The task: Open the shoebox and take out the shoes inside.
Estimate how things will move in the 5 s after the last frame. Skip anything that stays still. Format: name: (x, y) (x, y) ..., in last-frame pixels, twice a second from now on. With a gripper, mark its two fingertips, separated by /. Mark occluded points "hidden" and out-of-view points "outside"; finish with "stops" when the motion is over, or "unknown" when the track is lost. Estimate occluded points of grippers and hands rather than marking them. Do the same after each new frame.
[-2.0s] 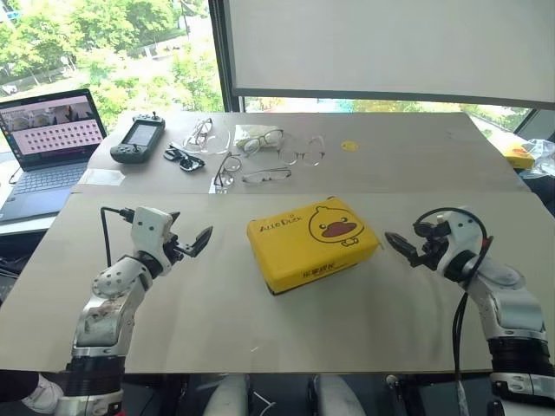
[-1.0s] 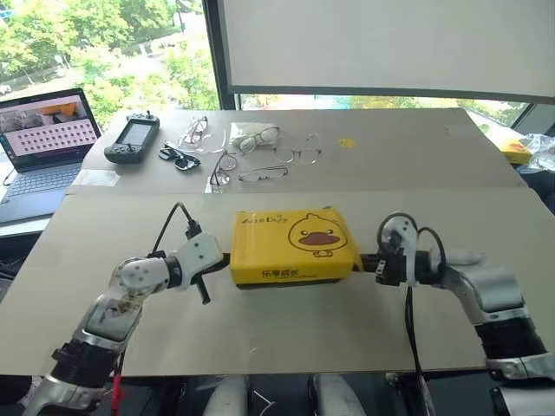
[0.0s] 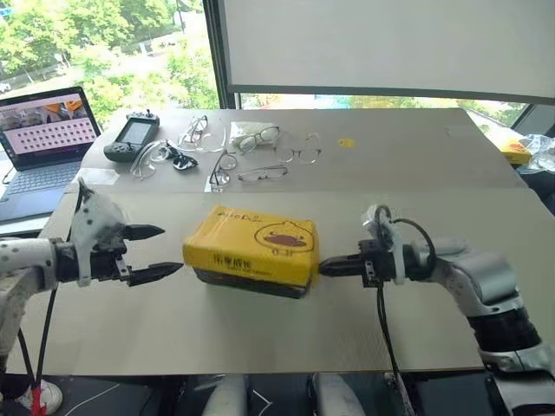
yellow duck shoebox: (251, 251) (257, 224) (251, 236) (250, 239) (248, 240) (246, 240) (233, 231) (230, 226) (226, 227) (218, 228) (215, 228)
pink sneaker: hidden (257, 236) (252, 236) (252, 235) (249, 239) (247, 241) (234, 217) (253, 174) (316, 146) (341, 178) (363, 202)
pink sneaker: hidden (252, 270) (248, 269) (249, 269) (246, 269) (245, 269) (232, 260) (228, 257) (223, 258) (216, 258) (213, 258)
clear safety glasses: (149, 159) (146, 160) (138, 161) (138, 160) (135, 161) (133, 161) (133, 161) (136, 160) (130, 161) (121, 163) (116, 162)
left gripper: (166, 231)/(184, 264) (166, 219)/(186, 251) (178, 221)/(196, 254) (180, 219)/(194, 256) (175, 225)/(191, 261) (173, 218)/(190, 253) (183, 213)/(198, 249) (190, 209)/(205, 246) (188, 209)/(202, 246) (177, 209)/(193, 246) (169, 213)/(185, 249)
right gripper: (319, 264)/(318, 270) (311, 180)/(312, 184) (287, 193)/(285, 197) (276, 224)/(264, 250) (287, 220)/(273, 245) (277, 225)/(265, 247) (264, 209)/(257, 219) (284, 176)/(282, 181) (337, 150)/(334, 157) (340, 159)/(328, 173) (303, 182)/(290, 209)

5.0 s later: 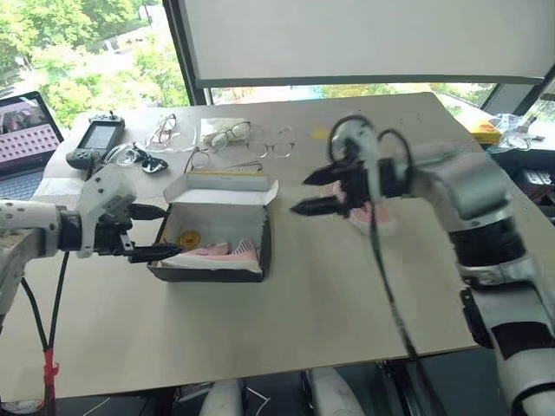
yellow duck shoebox: (215, 228) (218, 226) (214, 227) (207, 229) (195, 236) (193, 192) (229, 221) (235, 224) (236, 224) (240, 225) (243, 225)
pink sneaker: (363, 202) hidden (362, 198) (357, 199) (349, 199) hidden hidden (354, 199) (355, 200) hidden hidden
pink sneaker: (213, 258) (216, 257) (212, 258) (203, 259) (193, 266) (212, 248) (231, 259) (236, 255) stops
clear safety glasses: (116, 162) (121, 160) (116, 162) (110, 165) (98, 169) (100, 167) (104, 166) stops
left gripper: (169, 213)/(185, 249) (122, 223)/(141, 259) (117, 233)/(139, 272) (119, 235)/(142, 274) (127, 234)/(147, 272) (138, 231)/(156, 269) (140, 235)/(160, 271) (147, 231)/(166, 267) (154, 232)/(171, 269) stops
right gripper: (303, 182)/(290, 209) (235, 212)/(225, 240) (231, 229)/(219, 252) (219, 230)/(205, 246) (209, 240)/(200, 252) (204, 206)/(208, 229) (249, 237)/(251, 256) (262, 209)/(259, 230) (269, 235)/(272, 251) (265, 242)/(271, 259) (268, 237)/(277, 250)

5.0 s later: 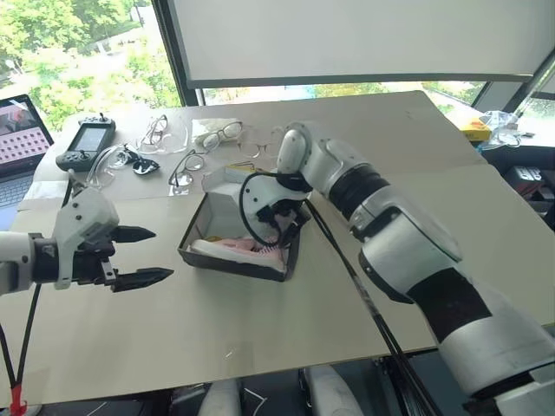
yellow duck shoebox: (243, 225) (247, 225) (252, 225) (254, 225) (252, 226) (247, 227) (244, 227) (248, 223) stops
pink sneaker: (240, 254) (242, 253) (243, 253) (244, 252) (242, 252) (238, 252) (240, 245) (241, 234) (230, 192) (303, 144) (448, 165)
left gripper: (157, 235)/(174, 271) (159, 234)/(176, 270) (160, 233)/(178, 269) (164, 231)/(180, 267) (164, 234)/(181, 270) (166, 236)/(183, 272) (167, 233)/(185, 270) (168, 232)/(186, 269) (171, 231)/(188, 267) (179, 229)/(195, 265) (186, 229)/(201, 267)
right gripper: (268, 237)/(277, 250) (257, 231)/(267, 242) (247, 225)/(256, 235) (232, 218)/(246, 238) (246, 240)/(260, 252) (243, 244)/(258, 248) (249, 235)/(262, 239) (252, 224)/(260, 226) (246, 180)/(251, 186) (321, 138)/(329, 151) (455, 165)/(468, 180)

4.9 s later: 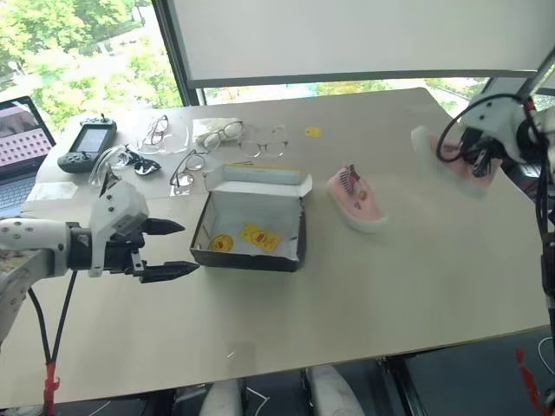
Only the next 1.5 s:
pink sneaker: (454, 161) (425, 179) (406, 191) (418, 198)
clear safety glasses: (108, 166) (97, 171) (98, 172) (119, 166)
left gripper: (186, 228)/(200, 265) (189, 235)/(206, 273) (163, 229)/(186, 260) (94, 218)/(136, 224)
right gripper: (465, 160)/(476, 174) (416, 185)/(434, 201) (415, 159)/(415, 172) (413, 229)/(388, 244)

